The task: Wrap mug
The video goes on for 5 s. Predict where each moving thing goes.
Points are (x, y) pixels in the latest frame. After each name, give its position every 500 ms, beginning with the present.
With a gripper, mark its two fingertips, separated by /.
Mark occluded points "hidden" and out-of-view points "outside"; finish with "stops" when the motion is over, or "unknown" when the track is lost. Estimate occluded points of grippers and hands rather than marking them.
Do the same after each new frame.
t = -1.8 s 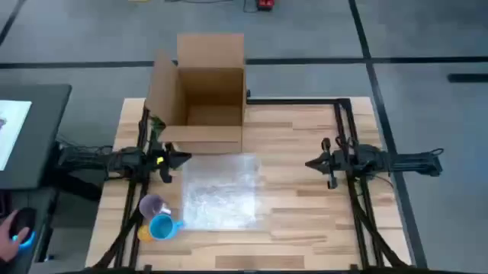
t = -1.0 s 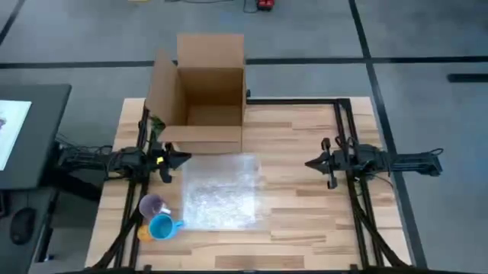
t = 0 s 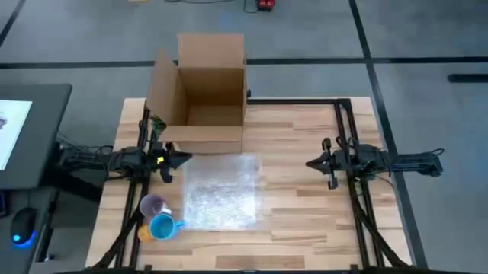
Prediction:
bubble wrap sheet: (221, 192) (221, 192) (221, 192) (221, 192) (221, 192) (225, 193) (249, 189) (282, 154) (302, 96) (307, 61) (282, 120)
right gripper: (306, 163)/(306, 165) (306, 163)/(306, 165) (313, 161)/(313, 163) (280, 163)/(282, 172) (247, 165)/(251, 181) (251, 180)/(254, 187) (277, 168)/(279, 171) (308, 112)/(309, 115) (308, 68)/(308, 72) (296, 68)/(295, 71) (291, 142)/(293, 147)

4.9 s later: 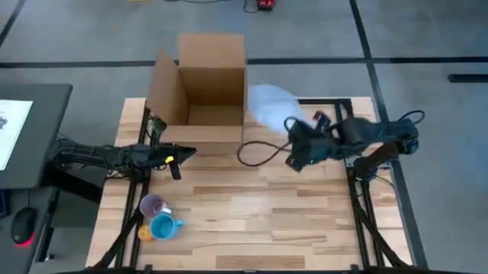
blue mug: (164, 227) (164, 227) (164, 227) (164, 227) hidden hidden hidden (208, 220) (259, 214) (297, 206) (287, 196)
bubble wrap sheet: (281, 114) (288, 142) (295, 169) (298, 184) stops
open cardboard box: (201, 97) (201, 97) (201, 97) (206, 99) (210, 100) (210, 100) (210, 100) (211, 100) (215, 101) (219, 102) (220, 105)
left gripper: (196, 151)/(196, 148) (195, 153)/(195, 151) (193, 156)/(193, 153) (186, 173)/(189, 162) (169, 209)/(177, 195) (169, 223)/(178, 213) (184, 219)/(190, 212) (206, 214)/(209, 210) (254, 206)/(257, 203) (291, 198)/(293, 195) (284, 190)/(285, 186)
right gripper: (292, 137)/(293, 140) (289, 164)/(293, 174) (286, 192)/(293, 207) (269, 186)/(278, 214) (258, 175)/(267, 209) (262, 175)/(271, 211) (270, 176)/(277, 214) (282, 180)/(288, 218) (310, 196)/(316, 226) (332, 208)/(338, 231) (329, 208)/(331, 230)

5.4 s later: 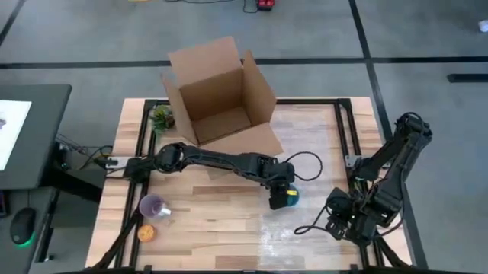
blue mug: (287, 195) (287, 195) (287, 195) (287, 195) (287, 195) (287, 195) (287, 195) (287, 195) (287, 194) (306, 191) (296, 190)
open cardboard box: (220, 105) (219, 105) (215, 103) (204, 103) stops
left gripper: (284, 191)/(286, 184) (263, 176)/(266, 162) (235, 154)/(237, 140) (223, 142)/(220, 130) (240, 158)/(234, 145) (267, 186)/(262, 173) (269, 211)/(269, 198) (265, 209)/(267, 199) (262, 213)/(263, 202) (260, 214)/(261, 204) (258, 216)/(260, 205)
right gripper: (328, 207)/(329, 228) (311, 194)/(315, 213) (285, 158)/(290, 174) (255, 140)/(258, 149) (262, 152)/(264, 159) (296, 167)/(298, 179) (293, 178)/(298, 192) (283, 185)/(287, 192) (284, 186)/(286, 190) (305, 183)/(306, 187) (294, 181)/(296, 185)

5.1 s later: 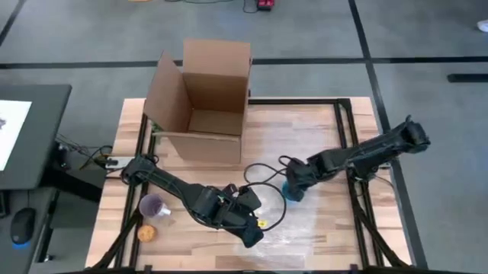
blue mug: (293, 190) (291, 182) (288, 180) stops
bubble wrap sheet: (291, 185) (289, 183) (289, 183) (289, 183) (289, 183) (289, 183) (289, 182) (287, 180) (286, 177) (285, 167) (284, 167)
right gripper: (291, 180)/(292, 184) (287, 173)/(289, 177) (284, 169)/(287, 174) (296, 168)/(300, 180) (322, 204)/(328, 218) (330, 252)/(337, 264) (318, 253)/(321, 258) (307, 223)/(309, 227) (296, 193)/(297, 196) (292, 166)/(293, 170) (286, 158)/(287, 162)

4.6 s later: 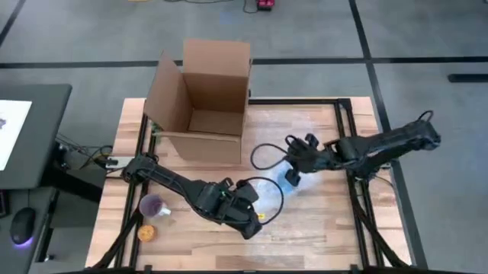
right gripper: (291, 161)/(293, 165) (284, 158)/(286, 162) (279, 151)/(281, 158) (286, 138)/(288, 148) (293, 142)/(294, 149) (283, 170)/(284, 174) (280, 180)/(282, 183) (280, 179)/(281, 183) (282, 170)/(283, 174) (279, 178)/(281, 181) (280, 172)/(281, 176)

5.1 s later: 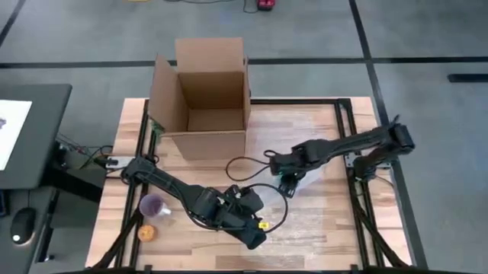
blue mug: (287, 180) (287, 180) hidden (287, 180) (287, 180) (289, 181) (300, 197) (300, 211) (303, 211) stops
bubble wrap sheet: (284, 169) (284, 169) (284, 169) (284, 169) (284, 169) (284, 170) (286, 177) (288, 185) (289, 188) stops
right gripper: (280, 170)/(281, 174) (279, 176)/(281, 180) (278, 177)/(280, 182) (285, 163)/(287, 173) (283, 162)/(286, 174) (282, 170)/(284, 176) (293, 187)/(294, 190) (291, 202)/(292, 206) (293, 201)/(296, 207) (299, 171)/(303, 186) (312, 160)/(316, 175)

